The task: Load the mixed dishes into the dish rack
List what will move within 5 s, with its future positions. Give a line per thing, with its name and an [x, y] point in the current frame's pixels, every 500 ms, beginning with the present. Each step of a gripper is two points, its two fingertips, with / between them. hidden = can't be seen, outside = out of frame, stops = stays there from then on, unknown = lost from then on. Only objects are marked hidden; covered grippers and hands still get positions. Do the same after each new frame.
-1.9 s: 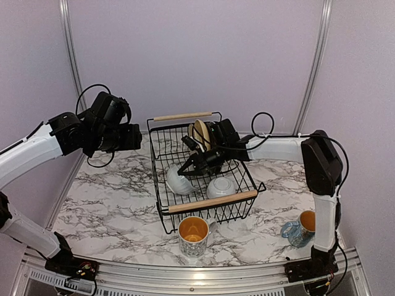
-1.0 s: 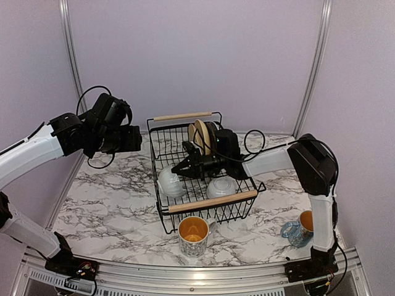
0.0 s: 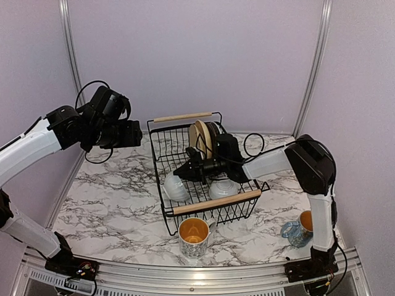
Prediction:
pale ribbed bowl: [177, 186] [183, 185] [180, 186] [177, 187] [175, 187] [176, 184] [180, 179] [184, 170] [188, 160] [193, 150] [198, 146]
robot's left gripper: [121, 138]/[141, 136] [122, 145]/[142, 143] [130, 146]/[150, 145] [131, 145]/[151, 144] [138, 153]/[155, 152] [147, 163]/[156, 162] [152, 166]/[153, 166] [151, 166]/[152, 166] [149, 143]/[166, 142] [169, 138]/[184, 143] [181, 143]/[191, 148]
robot's right gripper: [175, 172]/[176, 174] [177, 170]/[177, 171] [180, 173]/[180, 173] [178, 171]/[179, 171] [175, 174]/[175, 175] [176, 174]/[176, 174] [182, 170]/[182, 170] [186, 169]/[186, 169] [191, 150]/[191, 150] [202, 130]/[202, 130] [205, 130]/[205, 131]

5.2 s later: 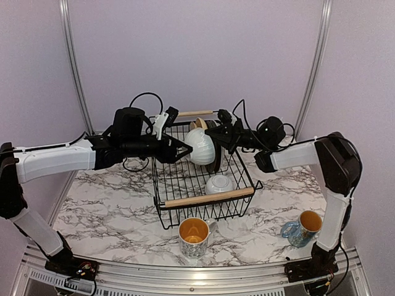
pale ribbed bowl: [200, 146] [200, 147] [199, 152] [192, 167] [189, 174] [189, 182] [189, 194] [194, 200] [198, 201] stops
robot's left gripper: [183, 145]/[192, 150] [182, 149]/[194, 156] [181, 155]/[190, 161] [175, 168]/[184, 174] [172, 173]/[181, 179] [174, 175]/[183, 182] [176, 180]/[181, 184] [176, 180]/[181, 185] [172, 167]/[179, 173] [139, 129]/[154, 133] [127, 141]/[142, 144]
robot's right gripper: [206, 131]/[206, 132] [206, 132]/[206, 132] [206, 136]/[206, 136] [201, 151]/[200, 153] [197, 156]/[198, 161] [193, 161]/[199, 171] [192, 169]/[203, 185] [194, 169]/[206, 184] [196, 149]/[209, 156] [218, 134]/[227, 119] [196, 166]/[197, 152]

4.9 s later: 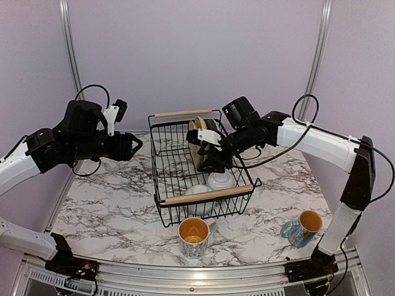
white floral mug: [194, 237] [194, 237] [194, 237] [194, 237] [194, 237] [194, 237] [196, 237] [200, 236] [211, 203] [212, 156] [219, 135]
robot's left gripper: [126, 141]/[142, 144] [133, 138]/[149, 141] [140, 132]/[155, 136] [162, 133]/[174, 144] [195, 219]/[200, 238] [196, 237]/[200, 253] [197, 247]/[198, 249] [203, 244]/[204, 247] [212, 208]/[213, 210] [203, 158]/[203, 158] [211, 119]/[210, 116]
robot's right gripper: [200, 169]/[200, 154] [190, 179]/[190, 167] [193, 193]/[192, 183] [197, 167]/[196, 152] [256, 164]/[259, 150] [264, 167]/[269, 152] [266, 169]/[271, 153] [265, 170]/[269, 154] [273, 166]/[279, 139] [270, 158]/[271, 133] [259, 147]/[261, 122]

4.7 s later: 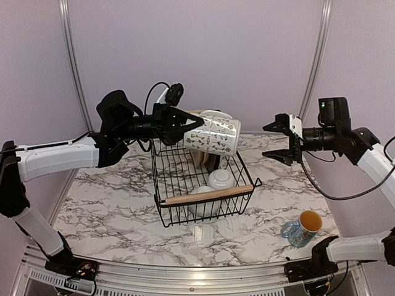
white floral mug: [212, 134] [223, 135] [221, 132] [215, 124] [185, 99] [180, 156] [177, 154] [185, 156] [188, 154] [188, 147] [185, 128]
robot's left gripper: [203, 124]/[203, 123] [213, 120]/[212, 118] [211, 119]/[210, 116] [209, 116]/[208, 113] [185, 84]/[185, 82] [181, 165]/[182, 168] [181, 172]/[182, 175] [183, 176]/[182, 178] [189, 173]/[189, 175] [187, 166]/[184, 179] [187, 165]/[192, 182]
robot's right gripper: [262, 154]/[264, 130] [257, 140]/[260, 115] [243, 142]/[244, 117] [237, 133]/[237, 117] [248, 148]/[249, 124] [243, 130]/[242, 114] [231, 142]/[227, 137] [229, 141]/[221, 147] [213, 152]/[209, 158] [210, 152]/[208, 155] [203, 127]/[202, 129]

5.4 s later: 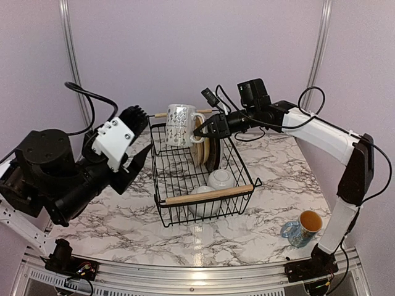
white floral mug: [182, 125] [178, 152] [172, 163] [167, 160] [167, 152] [169, 150] [171, 155] stops
robot's left gripper: [132, 128]/[152, 146] [70, 108]/[84, 110] [72, 112]/[87, 114] [69, 112]/[83, 114] [73, 114]/[86, 116] [74, 114]/[87, 117] [73, 114]/[87, 117] [74, 114]/[88, 117] [72, 115]/[90, 117] [116, 108]/[135, 110] [168, 138]/[182, 141]
robot's right gripper: [194, 133]/[195, 133] [184, 163]/[186, 162] [180, 168]/[182, 167] [174, 167]/[177, 166] [173, 160]/[176, 159] [170, 160]/[175, 158] [166, 168]/[176, 163] [166, 163]/[176, 160] [167, 155]/[175, 151] [198, 129]/[205, 125] [266, 131]/[274, 128]

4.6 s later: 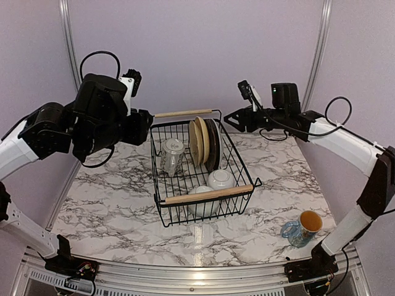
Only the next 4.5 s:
blue butterfly mug: [303, 229] [303, 229] [303, 229] [303, 229] [303, 229] [302, 201] [291, 161] [272, 128] [252, 134] [240, 134]
robot's left gripper: [135, 116]/[151, 119] [176, 140]/[190, 143] [191, 138]/[205, 141] [189, 148]/[203, 152] [187, 147]/[201, 151] [200, 140]/[214, 142] [225, 128]/[237, 122] [234, 121]/[242, 111] [230, 131]/[233, 120] [206, 114]/[213, 103]
robot's right gripper: [224, 120]/[231, 116] [274, 140]/[283, 134] [295, 194]/[297, 180] [307, 213]/[306, 198] [304, 220]/[303, 212] [305, 198]/[305, 197] [312, 135]/[313, 134] [283, 114]/[283, 113] [259, 124]/[259, 123] [254, 118]/[254, 117]

